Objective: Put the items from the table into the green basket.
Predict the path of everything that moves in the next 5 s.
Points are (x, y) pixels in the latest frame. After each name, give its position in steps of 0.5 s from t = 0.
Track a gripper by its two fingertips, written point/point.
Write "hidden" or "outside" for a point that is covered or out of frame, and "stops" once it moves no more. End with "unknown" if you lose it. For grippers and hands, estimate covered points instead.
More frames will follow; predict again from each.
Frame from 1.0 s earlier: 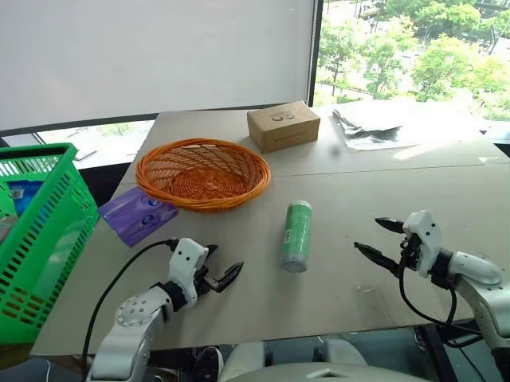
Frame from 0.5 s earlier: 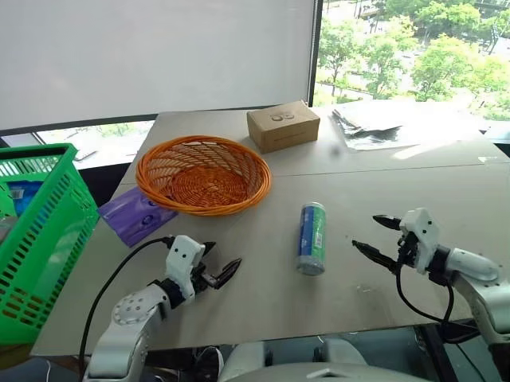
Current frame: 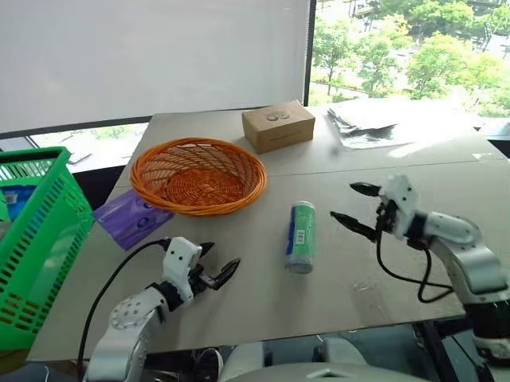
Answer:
orange wicker basket: (198, 176) (213, 172) (226, 152) (288, 101) (402, 148) (405, 153) (405, 154) (408, 154) (413, 156) (416, 157) (393, 151)
purple tissue pack: (133, 216) (148, 206) (149, 205) (159, 197) (127, 217) (125, 211) (125, 211) (70, 117) hidden hidden hidden
green and blue canister: (301, 237) (313, 239) (314, 239) (323, 240) (301, 237) (304, 238) (304, 238) (305, 239) (308, 238) (312, 239) (291, 236)
brown cardboard box: (278, 127) (294, 125) (296, 125) (317, 123) (283, 120) (286, 120) (286, 121) (289, 119) (294, 120) (298, 120) (276, 121)
left gripper: (214, 244)/(240, 259) (179, 232)/(212, 240) (186, 228)/(218, 238) (206, 201)/(239, 217) (214, 181)/(245, 193) (150, 186)/(187, 194) (120, 198)/(155, 211) (45, 110)/(97, 119) outside (97, 120)/(133, 131) (171, 204)/(185, 226)
right gripper: (349, 185)/(330, 213) (257, 175)/(254, 212) (253, 188)/(248, 200) (308, 146)/(304, 156) (414, 161)/(409, 170) (376, 150)/(352, 182) (347, 183)/(330, 216) (317, 165)/(304, 204) (290, 149)/(280, 190) (307, 160)/(293, 194) (297, 203)/(284, 217)

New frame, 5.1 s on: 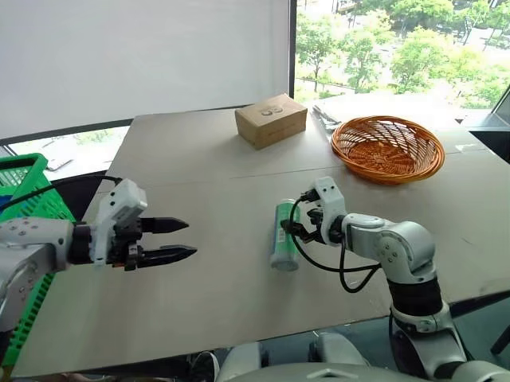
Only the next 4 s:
orange wicker basket: (387, 150) (392, 151) (397, 152) (399, 153) (401, 153) (396, 152) (394, 150) (403, 151) (412, 153)
green and blue canister: (286, 235) (281, 236) (272, 213) (261, 182) (249, 152) (245, 154) (239, 163) hidden hidden
brown cardboard box: (271, 121) (275, 121) (279, 121) (281, 120) (283, 120) (278, 120) (275, 119) (283, 119) (292, 119)
left gripper: (189, 225)/(198, 250) (190, 231)/(198, 258) (204, 210)/(213, 229) (220, 187)/(230, 198) (237, 165)/(246, 167) (243, 152)/(253, 152) (247, 147)/(257, 146) outside outside
right gripper: (293, 213)/(280, 223) (279, 219)/(265, 236) (273, 205)/(259, 225) (268, 184)/(252, 204) (263, 163)/(245, 182) (261, 160)/(239, 184) (253, 159)/(229, 197) (261, 147)/(243, 186) (268, 135)/(257, 175)

